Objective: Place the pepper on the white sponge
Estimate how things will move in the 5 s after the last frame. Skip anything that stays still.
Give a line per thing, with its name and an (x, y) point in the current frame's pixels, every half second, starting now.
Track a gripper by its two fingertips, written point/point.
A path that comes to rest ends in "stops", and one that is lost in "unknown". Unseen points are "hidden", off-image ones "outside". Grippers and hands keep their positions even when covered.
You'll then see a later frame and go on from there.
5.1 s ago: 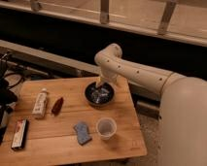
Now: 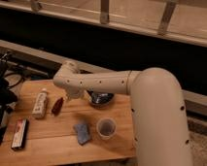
robot's right gripper: (68, 102)/(90, 101) (67, 103)/(88, 102) (65, 105)/(86, 104) (64, 106)/(84, 105) (63, 108)/(83, 107) (62, 108)/(83, 107) (63, 108)/(83, 107) (63, 108)/(83, 107) (63, 108)/(83, 107) (61, 108)/(82, 107) (52, 100)/(73, 102)

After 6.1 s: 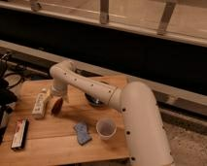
dark red pepper: (57, 107) (58, 107) (58, 108) (58, 108) (59, 109) (59, 109) (59, 109) (60, 110) (60, 110) stops
robot's right gripper: (45, 103)/(66, 103) (42, 106)/(64, 106) (43, 107)/(65, 107) (43, 108)/(65, 107) (42, 109)/(64, 107) (43, 108)/(65, 105) (47, 109)/(67, 106) (52, 109)/(61, 108) (55, 110)/(59, 109) (57, 111)/(61, 111) (59, 113)/(63, 113)

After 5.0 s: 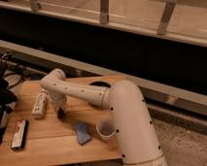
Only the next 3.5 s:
dark red pepper: (61, 111) (62, 113) (64, 115) (65, 117) (67, 118) (69, 120) (71, 119) (80, 120)
robot's right gripper: (59, 113)/(63, 113) (60, 115)/(64, 115) (62, 118)/(66, 117) (63, 120)/(67, 119) (66, 121)/(70, 120) (67, 121)/(71, 121) (69, 120)/(73, 120) (77, 120)/(81, 120)

